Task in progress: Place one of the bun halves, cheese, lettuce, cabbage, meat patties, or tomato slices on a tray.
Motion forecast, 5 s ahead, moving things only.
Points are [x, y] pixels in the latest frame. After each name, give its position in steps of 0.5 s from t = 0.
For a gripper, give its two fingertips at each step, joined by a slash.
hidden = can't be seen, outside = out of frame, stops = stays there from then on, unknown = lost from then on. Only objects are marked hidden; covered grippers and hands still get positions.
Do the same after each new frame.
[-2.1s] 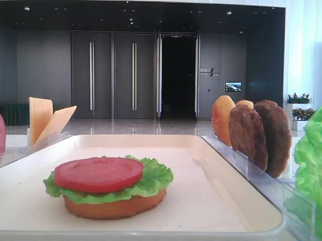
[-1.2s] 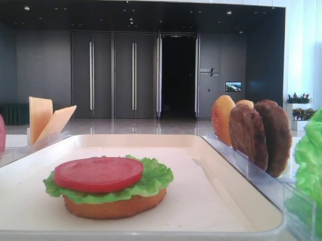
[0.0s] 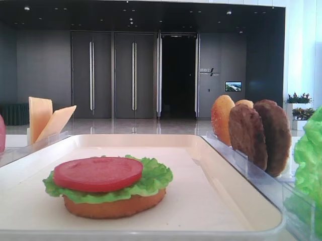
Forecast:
robot's right gripper: outside outside [259, 10]/[289, 17] [229, 35]/[260, 40] [237, 68]/[269, 71] [229, 84]/[259, 87] [223, 97]/[256, 100] [224, 108]/[257, 111] [223, 107]/[256, 110] [227, 116]/[260, 118] [229, 121]/[261, 123]

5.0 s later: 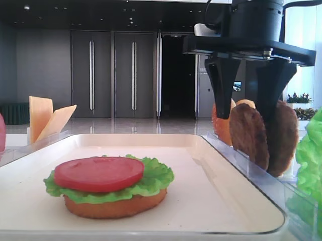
brown meat patty: [249, 139] [249, 139] [252, 139] [252, 89] [256, 60] [260, 36] [209, 8] [143, 2] hidden hidden [86, 106]
robot's right gripper: [229, 121]/[261, 123] [236, 122]/[258, 123] [246, 122]/[258, 122] [247, 80]/[258, 80] [255, 32]/[267, 34] [252, 5]/[264, 9] outside outside outside [103, 32]/[110, 51] [107, 81]/[114, 96]

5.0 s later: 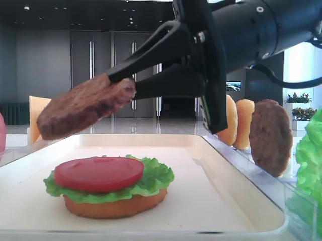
brown meat patty: [86, 106] [93, 123] [100, 134] [104, 141] [106, 141] [115, 163] stops
robot's right gripper: [107, 81]/[114, 96] [113, 103]/[120, 116] [120, 116]/[127, 128] [121, 118]/[128, 130] [120, 104]/[135, 128] [142, 98]/[160, 118] [219, 57]/[238, 69] outside stops

